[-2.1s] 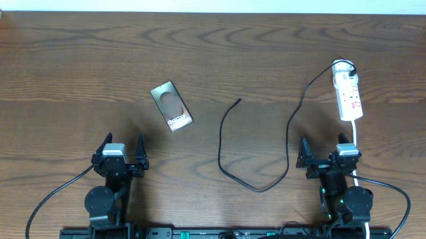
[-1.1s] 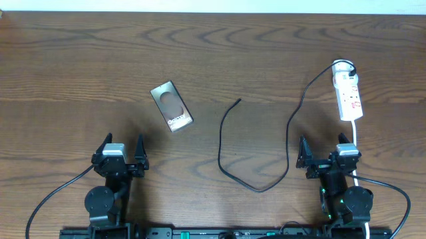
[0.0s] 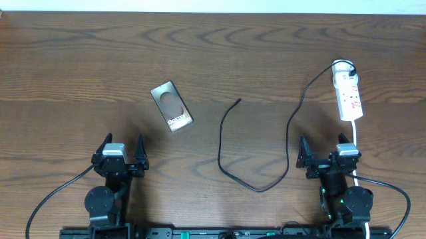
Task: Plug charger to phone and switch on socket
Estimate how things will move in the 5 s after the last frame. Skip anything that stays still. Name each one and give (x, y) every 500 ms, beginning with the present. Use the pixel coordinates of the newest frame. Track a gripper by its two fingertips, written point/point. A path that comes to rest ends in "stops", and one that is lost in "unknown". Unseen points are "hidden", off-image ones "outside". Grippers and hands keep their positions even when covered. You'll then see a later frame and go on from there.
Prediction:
robot's left gripper: (111, 137)/(140, 138) (111, 136)/(140, 137) (106, 127)/(136, 128) (98, 88)/(129, 88) (127, 76)/(155, 77) (144, 89)/(167, 83) (156, 104)/(177, 97) (157, 101)/(177, 95) (154, 103)/(180, 95) (154, 107)/(180, 98) (157, 113)/(183, 104)

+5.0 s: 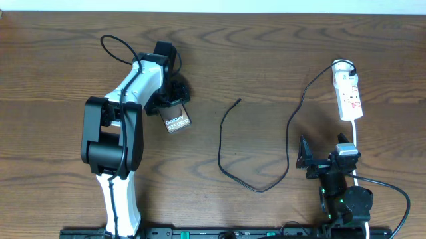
Galaxy smartphone: (171, 108) (170, 110) (170, 110) (168, 103) (167, 101) (167, 105) (168, 108) (167, 108) (166, 107) (161, 105) (156, 104)
robot's left gripper: (157, 112)/(183, 103) (159, 114)/(182, 106) (160, 114)/(181, 107) (157, 101)/(179, 93) (155, 107)/(178, 96) (162, 109)/(183, 97) (157, 111)/(177, 97) (157, 111)/(177, 97) (157, 110)/(177, 96) (143, 108)/(161, 92) (143, 108)/(161, 91)
robot's right gripper: (301, 138)/(337, 135) (301, 138)/(337, 135) (301, 138)/(337, 135) (301, 138)/(337, 135) (301, 138)/(337, 135) (301, 138)/(337, 135) (302, 137)/(336, 135) (293, 141)/(325, 137) (293, 120)/(325, 118) (266, 98)/(292, 97) (241, 73)/(257, 80)

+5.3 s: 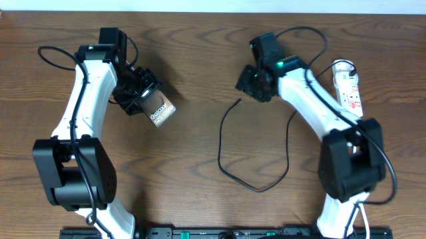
Galaxy smartphone: (153, 103) (153, 103) (153, 103) (153, 103) (153, 103) (153, 103) (154, 104) (155, 104) (157, 103) (164, 99) (170, 93)
robot's left gripper: (143, 108)/(161, 91) (143, 107)/(161, 91) (143, 107)/(161, 91) (143, 107)/(161, 91) (143, 107)/(161, 91) (143, 108)/(161, 91) (143, 109)/(162, 92) (145, 109)/(163, 92) (146, 109)/(164, 92) (161, 109)/(174, 87) (183, 104)/(189, 77)
robot's right gripper: (237, 87)/(248, 93) (230, 103)/(239, 108) (225, 106)/(231, 110) (227, 106)/(231, 108) (232, 106)/(232, 106) (237, 99)/(237, 99) (234, 100)/(234, 100) (238, 109)/(241, 108) (236, 102)/(252, 104) (239, 93)/(255, 100) (241, 94)/(257, 101)

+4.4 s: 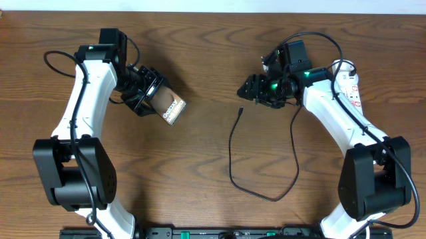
Galaxy smartphone: (163, 100) (169, 94) (175, 88) (169, 92) (162, 98) (161, 99) (165, 97) (168, 95) (171, 97) (193, 88) (216, 65)
robot's left gripper: (157, 109)/(171, 88) (180, 105)/(187, 79) (186, 102)/(191, 74) (169, 103)/(177, 79) (152, 109)/(162, 86) (154, 109)/(164, 86) (161, 108)/(170, 84) (166, 107)/(175, 83) (169, 103)/(175, 84) (167, 106)/(177, 80) (178, 81)/(189, 59)
robot's right gripper: (238, 93)/(254, 99) (241, 94)/(257, 101) (240, 94)/(258, 101) (235, 92)/(254, 98) (206, 89)/(223, 92) (191, 90)/(209, 93) (175, 94)/(189, 95) (170, 98)/(180, 99) (172, 98)/(173, 98) (192, 98)/(192, 98) (220, 57)/(220, 58)

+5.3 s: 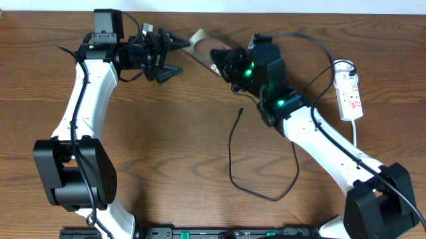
Galaxy smartphone: (210, 54) (199, 52) (195, 56) (197, 58) (198, 58) (175, 65) (158, 66) stops
robot's left gripper: (183, 66)/(191, 43) (185, 51)/(188, 32) (184, 47)/(186, 34) (189, 45)/(190, 38) (189, 42)/(189, 41) (169, 49)/(170, 48) (145, 47)/(145, 46) (146, 47)/(147, 46) (147, 48)/(147, 47) (147, 49)/(147, 48) (150, 48)/(150, 47)
robot's right gripper: (212, 54)/(212, 54) (202, 53)/(202, 53) (198, 56)/(198, 57) (197, 57)/(197, 57) (197, 53)/(197, 59) (201, 58)/(212, 74) (236, 85)/(251, 90) (234, 111)/(242, 114) (230, 112)/(235, 114) (223, 107)/(223, 107) (222, 94)/(222, 94)

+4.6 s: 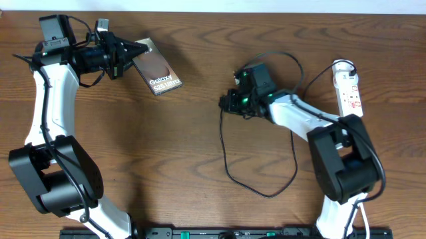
Galaxy smartphone: (155, 66) (156, 67) (160, 69) (172, 72) (181, 75) (183, 75) (181, 69) (177, 62) stops
black charging cable: (292, 139) (290, 138) (285, 136) (280, 135) (278, 139) (276, 138) (274, 138) (274, 137) (274, 135) (272, 133) (269, 132)
robot's left gripper: (147, 49)/(147, 48) (151, 47)/(151, 47) (153, 47)/(153, 47) (169, 48)/(169, 48) (185, 53)/(185, 52) (185, 53)/(185, 52) (184, 46)/(184, 45) (175, 38)/(175, 37) stops
robot's right gripper: (220, 104)/(220, 104) (219, 98)/(219, 98) (196, 104)/(196, 104) (222, 124)/(222, 124) (207, 130)/(207, 130) (195, 114)/(195, 114) (186, 126)/(186, 126) (190, 121)/(190, 121) (191, 117)/(191, 117) stops

